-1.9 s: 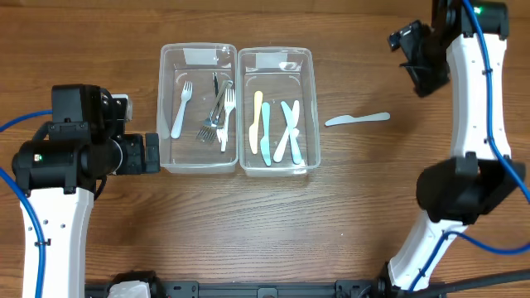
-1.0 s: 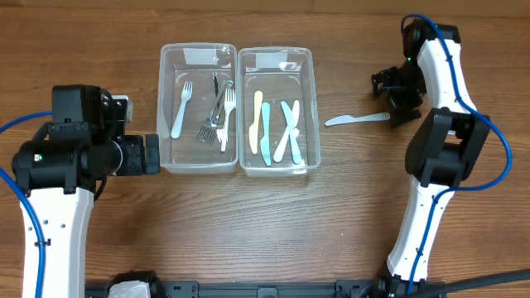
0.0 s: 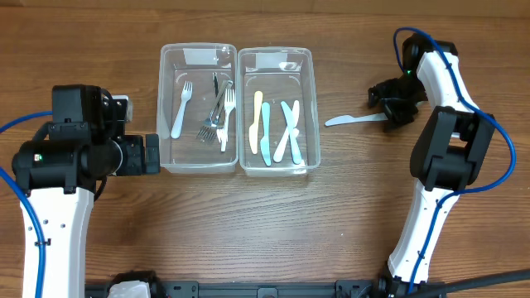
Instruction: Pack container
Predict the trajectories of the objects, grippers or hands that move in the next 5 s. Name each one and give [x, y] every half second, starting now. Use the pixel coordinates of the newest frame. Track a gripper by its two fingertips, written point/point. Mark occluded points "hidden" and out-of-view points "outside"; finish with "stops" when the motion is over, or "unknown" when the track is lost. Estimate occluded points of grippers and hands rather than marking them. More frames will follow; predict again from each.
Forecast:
pale blue plastic knife: [357, 119] [359, 124] [361, 127] [359, 115] [321, 94] [282, 123] [281, 135] [275, 134] stops
robot's left gripper: [107, 155]/[156, 153] [107, 155]/[156, 153] [107, 155]/[156, 153] [107, 155]/[156, 153] [107, 154]/[156, 152] [107, 154]/[156, 152] [107, 152]/[156, 150] [81, 135]/[141, 138] [77, 156]/[138, 157] [76, 210]/[135, 205] [78, 218]/[135, 213]
robot's right gripper: [371, 109]/[385, 131] [369, 119]/[373, 124] [370, 121]/[372, 123] [379, 110]/[382, 112] [308, 64]/[312, 65] [280, 107]/[285, 107] [289, 78]/[327, 79] [396, 60]/[444, 75] [398, 113]/[447, 127] [396, 175]/[442, 187] [393, 177]/[439, 189]

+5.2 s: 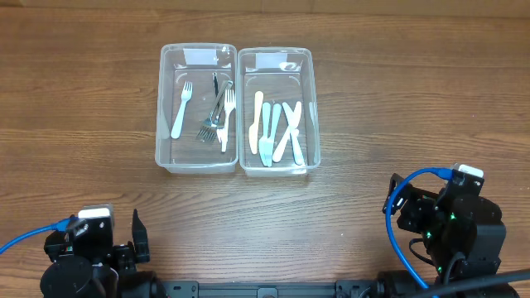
robot's left gripper: [77, 218]/[134, 213] [77, 218]/[134, 213] [77, 218]/[134, 213] [77, 218]/[134, 213] [77, 218]/[134, 213] [77, 218]/[134, 213] [77, 218]/[134, 213] [98, 180]/[153, 181] [122, 160]/[170, 165] [126, 163]/[173, 166] [127, 163]/[173, 166]
robot's right gripper: [393, 177]/[439, 189] [405, 165]/[454, 175] [393, 157]/[441, 161] [374, 165]/[417, 169] [371, 166]/[413, 168] stops

